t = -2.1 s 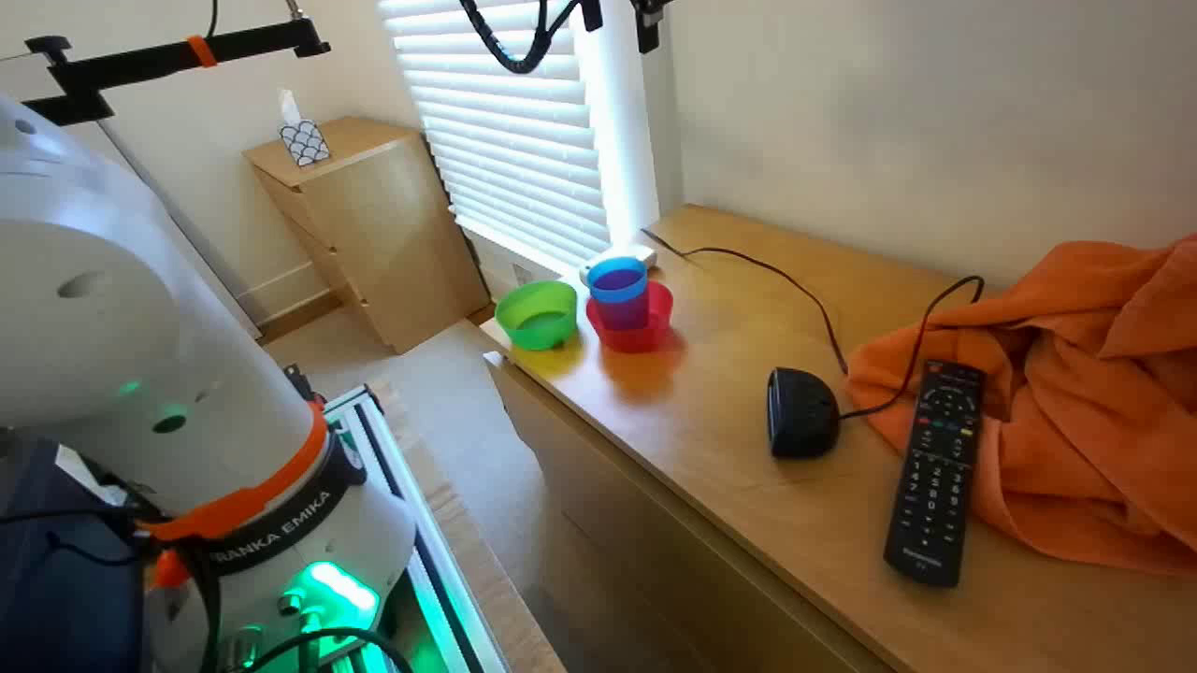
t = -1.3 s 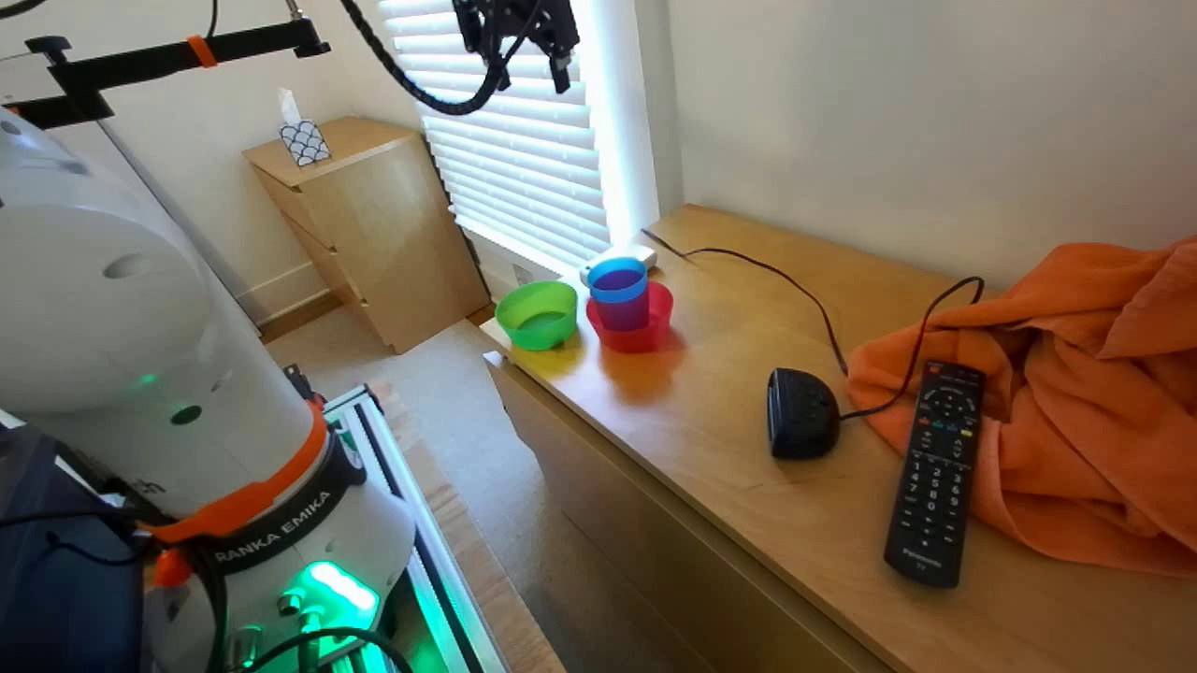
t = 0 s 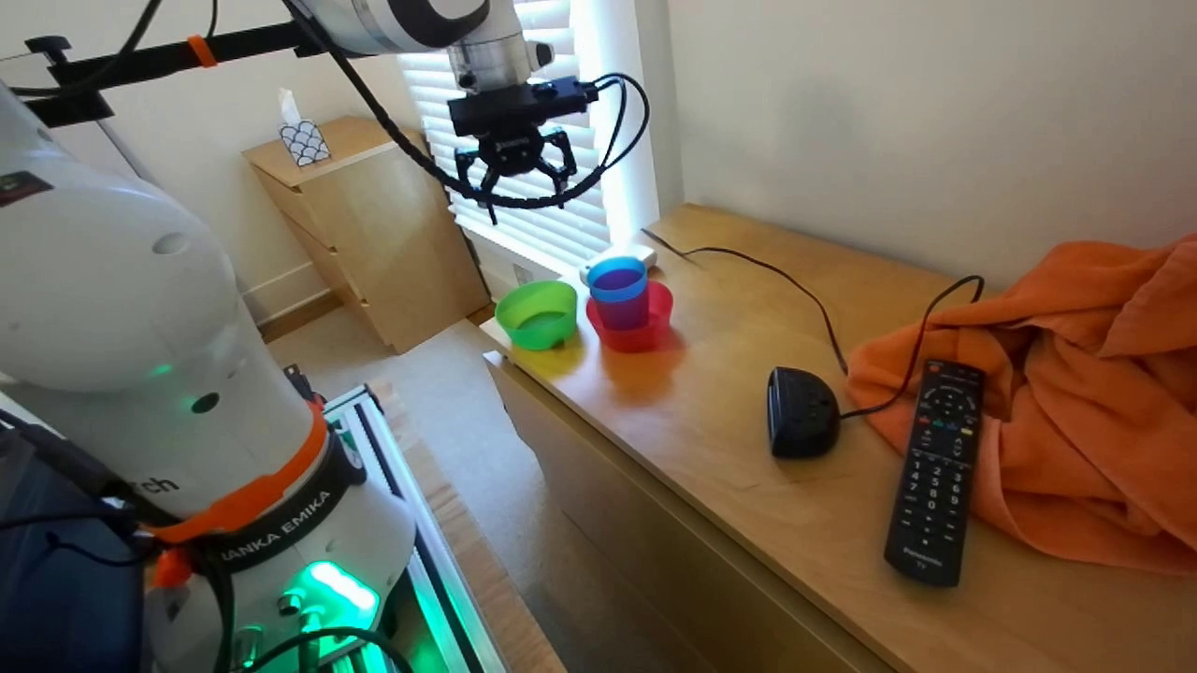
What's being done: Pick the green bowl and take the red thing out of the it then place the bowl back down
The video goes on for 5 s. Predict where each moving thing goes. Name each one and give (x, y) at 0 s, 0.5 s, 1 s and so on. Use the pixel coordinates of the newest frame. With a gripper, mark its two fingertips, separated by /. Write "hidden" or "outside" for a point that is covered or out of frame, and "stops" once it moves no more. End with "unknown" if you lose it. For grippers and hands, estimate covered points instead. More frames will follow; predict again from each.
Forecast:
green bowl: (537, 316) (537, 316) (539, 317) (541, 322) (541, 325) (541, 325) (541, 325) (541, 325) (541, 325) (523, 295) (517, 257)
small red block: hidden hidden hidden (565, 325) (565, 325) (565, 325) (565, 325) (565, 325) (565, 325) (550, 295) (535, 271)
gripper: (558, 206)/(498, 221) (568, 256)/(514, 266) (549, 286)/(517, 291) (559, 282)/(518, 289) (557, 260)/(503, 273) (566, 265)/(508, 278) (582, 277)/(530, 292) (596, 296)/(556, 310) (579, 310)/(569, 313) (559, 289)/(557, 290) (566, 240)/(564, 241)

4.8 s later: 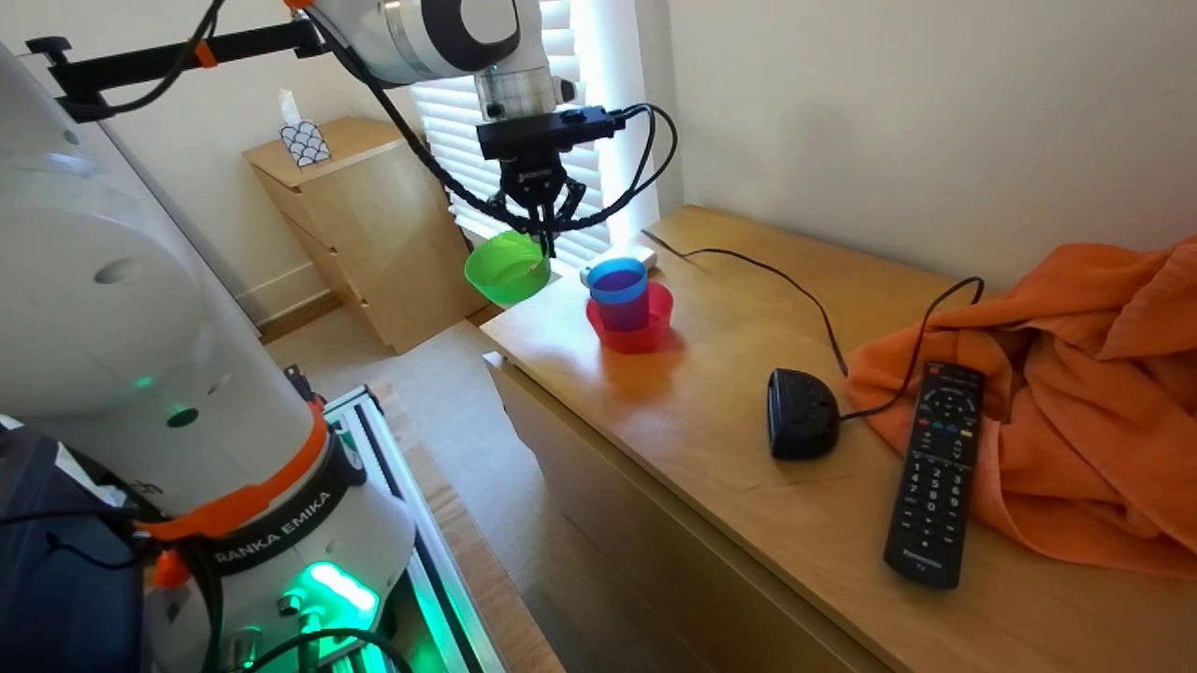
green bowl: (507, 269) (533, 239) (559, 209) (647, 241) (785, 247) (798, 248) (788, 270) (752, 226) (784, 215) (819, 218) (726, 211)
small red block: (535, 271) hidden hidden hidden hidden hidden hidden (722, 378) (754, 333) stops
gripper: (552, 256)/(549, 257) (594, 219)/(591, 219) (615, 201)/(611, 202) (700, 242)/(696, 242) (834, 234)/(831, 235) (840, 210)/(837, 212) (811, 228)/(809, 231) (759, 159)/(759, 164) (797, 132)/(796, 137) (883, 148)/(880, 153) (772, 172)/(768, 175)

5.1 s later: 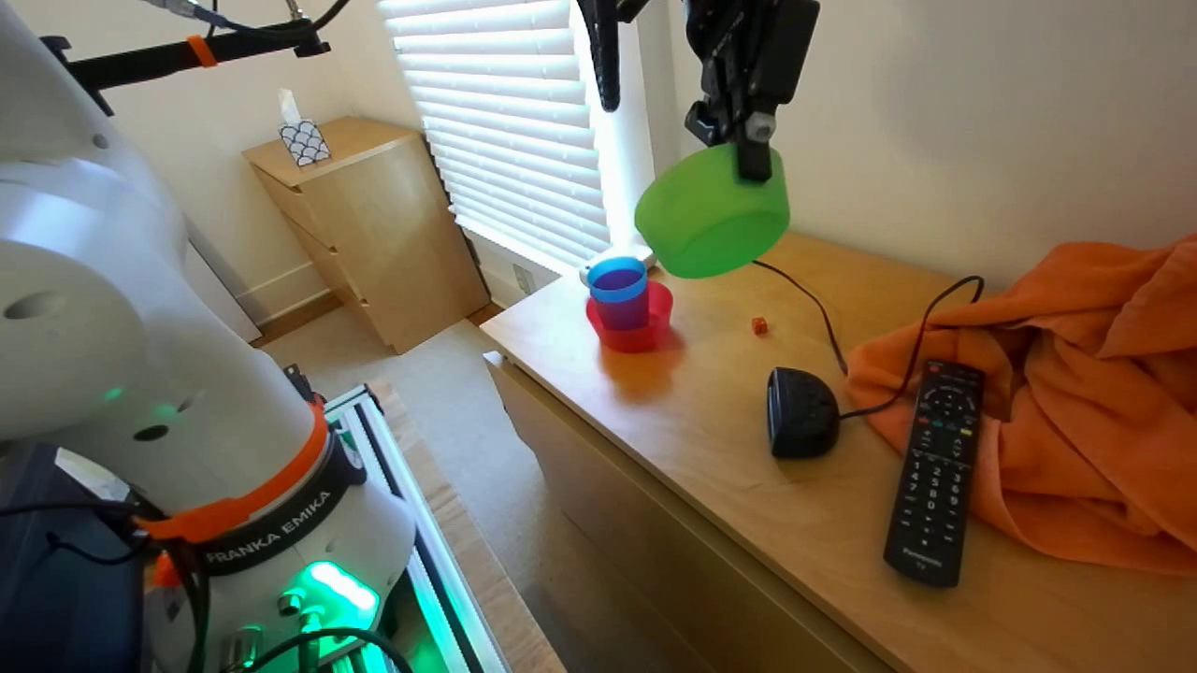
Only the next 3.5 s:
green bowl: (713, 209) (706, 219) (804, 301) (823, 285) (842, 270) (857, 272) (870, 285) (881, 295)
gripper: (759, 177)/(756, 180) (748, 191)/(745, 192) (841, 301)/(838, 301) (858, 272)/(857, 271) (869, 273)/(868, 272) (847, 310)/(847, 308) (869, 298)/(870, 296) (867, 310)/(870, 285)

